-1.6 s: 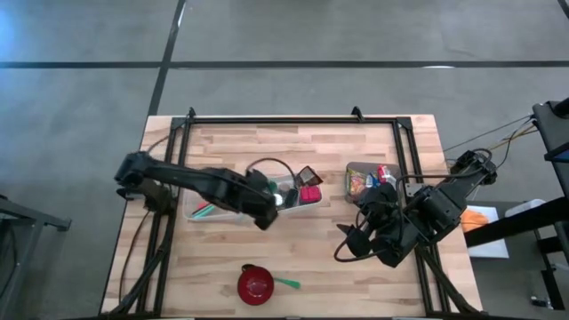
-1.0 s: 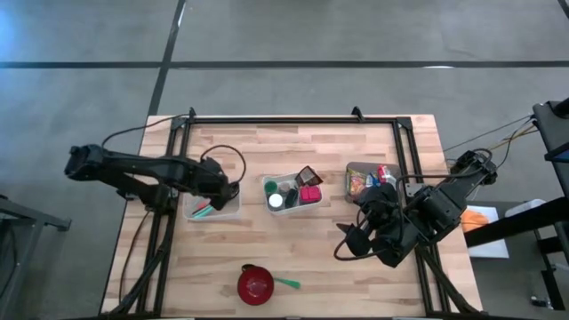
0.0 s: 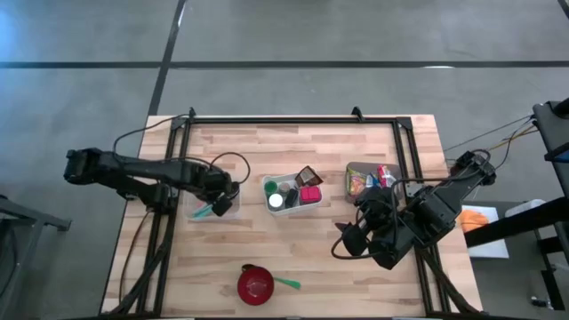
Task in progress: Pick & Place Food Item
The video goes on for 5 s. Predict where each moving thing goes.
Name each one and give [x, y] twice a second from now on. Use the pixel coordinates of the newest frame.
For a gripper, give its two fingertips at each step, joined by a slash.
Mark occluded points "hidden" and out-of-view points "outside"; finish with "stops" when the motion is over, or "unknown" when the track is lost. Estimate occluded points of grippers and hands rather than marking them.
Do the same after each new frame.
robot's left gripper: [216, 197]/[216, 197] [219, 200]/[219, 200] [220, 202]/[220, 202] [217, 201]/[222, 207] [217, 199]/[226, 208] [225, 193]/[234, 202] [232, 199]/[241, 207] [227, 200]/[237, 207] stops
robot's right gripper: [336, 224]/[354, 205] [335, 225]/[352, 206] [335, 225]/[352, 206] [335, 225]/[352, 206] [335, 225]/[352, 206] [335, 239]/[350, 216] [314, 263]/[319, 236] [293, 282]/[294, 256] [285, 286]/[286, 261] [286, 285]/[287, 263] [288, 276]/[288, 267]

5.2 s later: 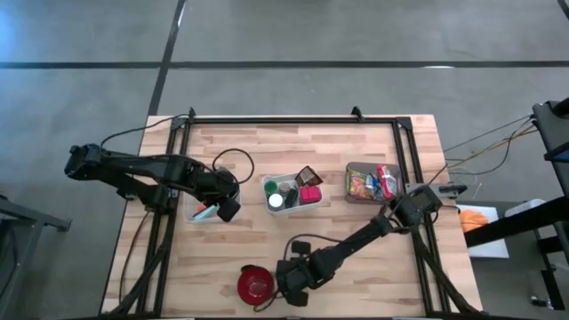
gold spoon with green handle: [270, 277] [281, 258] [280, 258] [271, 258] [272, 257] [273, 256] [274, 249] [273, 233] [271, 191] [266, 171] [265, 172]
robot's left gripper: [225, 202]/[234, 210] [224, 203]/[234, 211] [224, 202]/[233, 211] [224, 203]/[233, 211] [224, 203]/[233, 212] [223, 203]/[232, 212] [223, 203]/[232, 213] [229, 201]/[239, 208] [247, 183]/[252, 191] [275, 171]/[277, 183] [278, 171]/[278, 176]
robot's right gripper: [290, 273]/[291, 268] [303, 255]/[303, 255] [301, 258]/[302, 253] [283, 264]/[285, 249] [270, 263]/[272, 249] [274, 255]/[275, 250] [280, 250]/[280, 250] [280, 235]/[280, 235] [287, 197]/[287, 197] [275, 176]/[275, 175] [274, 176]/[274, 176]

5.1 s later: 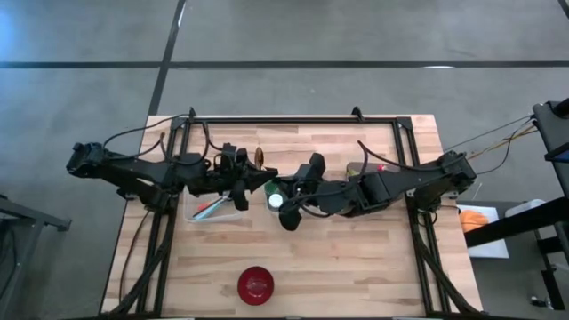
gold spoon with green handle: [265, 172] [259, 175] [246, 178] [212, 182] [212, 194] [214, 201] stops
robot's left gripper: [278, 173]/[278, 174] [274, 175]/[274, 175] [258, 174]/[258, 174] [226, 181]/[226, 181] [221, 195]/[221, 195] [219, 202]/[219, 202] [218, 209]/[218, 209] [219, 206]/[219, 206] [219, 204]/[219, 204] [214, 202]/[217, 207] [208, 200]/[215, 210]
robot's right gripper: [273, 177]/[274, 176] [271, 179]/[271, 178] [268, 189]/[274, 175] [290, 192]/[297, 176] [304, 204]/[310, 188] [306, 207]/[312, 192] [308, 213]/[314, 197] stops

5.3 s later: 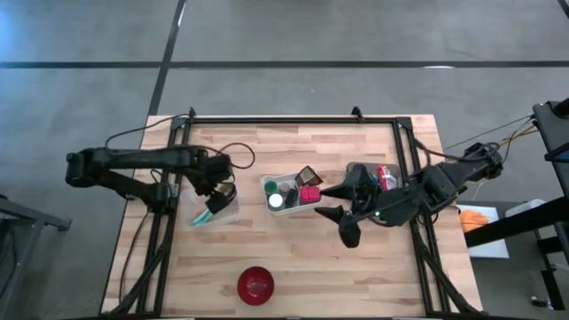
robot's left gripper: [211, 195]/[219, 205] [216, 164]/[224, 173] [223, 152]/[228, 164] [227, 161]/[230, 171] [224, 164]/[226, 175] [221, 169]/[224, 180] [223, 178]/[226, 191] [227, 190]/[227, 203] stops
robot's right gripper: [315, 208]/[320, 193] [357, 193]/[362, 178] [365, 195]/[364, 181] [374, 200]/[367, 187] [365, 196]/[357, 184] [367, 194]/[361, 182] [366, 196]/[361, 183] [363, 201]/[358, 188] stops

